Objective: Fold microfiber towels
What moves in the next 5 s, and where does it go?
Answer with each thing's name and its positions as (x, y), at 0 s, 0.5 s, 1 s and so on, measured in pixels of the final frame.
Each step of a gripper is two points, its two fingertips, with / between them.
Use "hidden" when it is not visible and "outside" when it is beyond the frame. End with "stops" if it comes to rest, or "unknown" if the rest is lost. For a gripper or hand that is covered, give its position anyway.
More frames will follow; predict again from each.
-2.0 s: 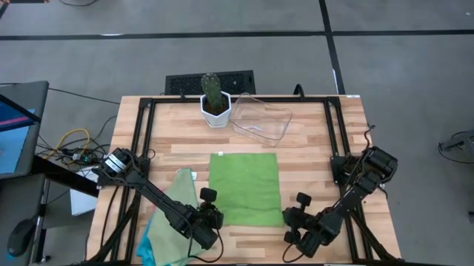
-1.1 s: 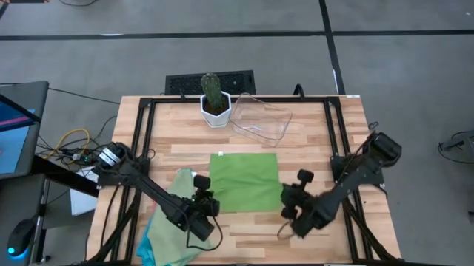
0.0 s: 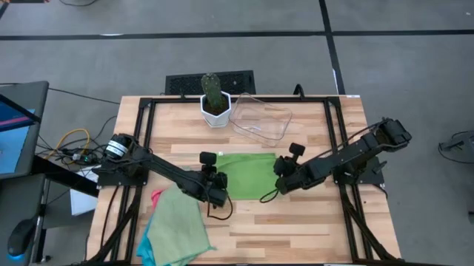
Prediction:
robot's left gripper: (214, 168)/(214, 168) (214, 167)/(214, 167) (214, 164)/(214, 168) (214, 157)/(214, 165) (217, 154)/(218, 161) (230, 168)/(231, 176) (227, 190)/(228, 195) (222, 196)/(222, 196) (219, 198)/(219, 198) (219, 201)/(219, 201) (220, 203)/(220, 203)
robot's right gripper: (278, 160)/(279, 159) (276, 156)/(277, 156) (275, 155)/(277, 151) (274, 156)/(278, 147) (277, 151)/(283, 140) (271, 164)/(276, 154) (270, 187)/(271, 183) (268, 192)/(269, 191) stops

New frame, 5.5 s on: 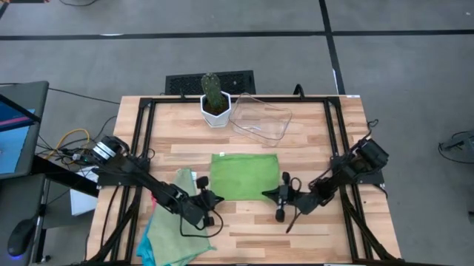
robot's left gripper: (224, 199)/(224, 199) (223, 203)/(223, 203) (223, 203)/(223, 203) (223, 203)/(223, 203) (224, 202)/(224, 202) (215, 200)/(215, 200) (215, 201)/(215, 201) (215, 201)/(215, 201) (216, 201)/(216, 201) stops
robot's right gripper: (261, 194)/(262, 193) (257, 196)/(257, 195) (253, 194)/(253, 194) (245, 200)/(245, 199) (246, 199)/(246, 199) (247, 199)/(247, 199) (248, 197)/(248, 196) (268, 198)/(268, 197) (272, 196)/(272, 196) (272, 197)/(273, 196) (273, 201)/(273, 199)

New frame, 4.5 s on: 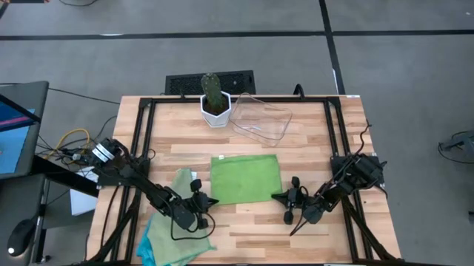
robot's right gripper: (272, 197)/(273, 196) (273, 201)/(273, 199) (278, 204)/(279, 195) (282, 204)/(282, 196) (282, 200)/(282, 199) (268, 197)/(268, 196) (256, 197)/(256, 196) (248, 201)/(248, 200) (245, 199)/(245, 197) (244, 200)/(244, 198) (243, 203)/(242, 195)

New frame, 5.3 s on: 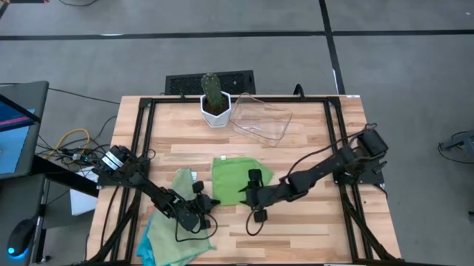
robot's left gripper: (220, 203)/(220, 203) (222, 203)/(222, 203) (240, 189)/(240, 189) (245, 164)/(245, 164) (254, 162)/(254, 162) stops
robot's right gripper: (240, 202)/(239, 192) (266, 193)/(265, 184) (270, 191)/(269, 183) (272, 194)/(271, 185) (274, 191)/(274, 183) (275, 191)/(274, 183) (274, 194)/(273, 185) (273, 179)/(272, 170) (271, 176)/(270, 168) (271, 176)/(270, 170) (267, 173)/(267, 172)

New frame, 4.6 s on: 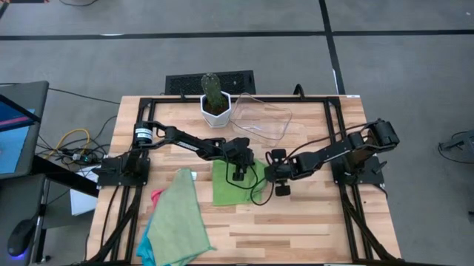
robot's right gripper: (271, 176)/(271, 171) (265, 173)/(265, 172) (261, 170)/(261, 169) (256, 168)/(256, 161) (271, 167)/(273, 157) (269, 174)/(271, 165) (265, 165)/(265, 165) (252, 155)/(252, 155) (250, 160)/(251, 153) (255, 161)/(256, 153) (257, 179)/(258, 172)

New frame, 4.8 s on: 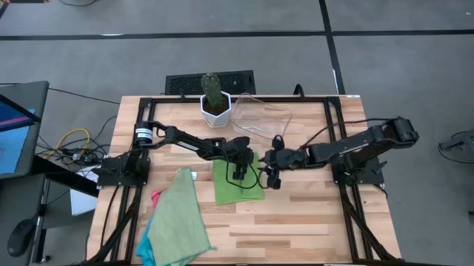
robot's left gripper: (254, 162)/(254, 162) (254, 162)/(254, 162) (254, 162)/(254, 162) (254, 162)/(254, 162) (253, 159)/(253, 159) (247, 147)/(247, 154) (243, 142)/(243, 150) (249, 161)/(249, 162) (247, 165)/(247, 165) stops
robot's right gripper: (257, 169)/(259, 161) (251, 189)/(252, 185) (245, 195)/(245, 191) (246, 200)/(246, 197) (246, 198)/(246, 196) (247, 198)/(247, 196) (247, 198)/(247, 196) (247, 199)/(247, 196) (250, 191)/(250, 189) (251, 161)/(251, 159) (249, 160)/(249, 159)

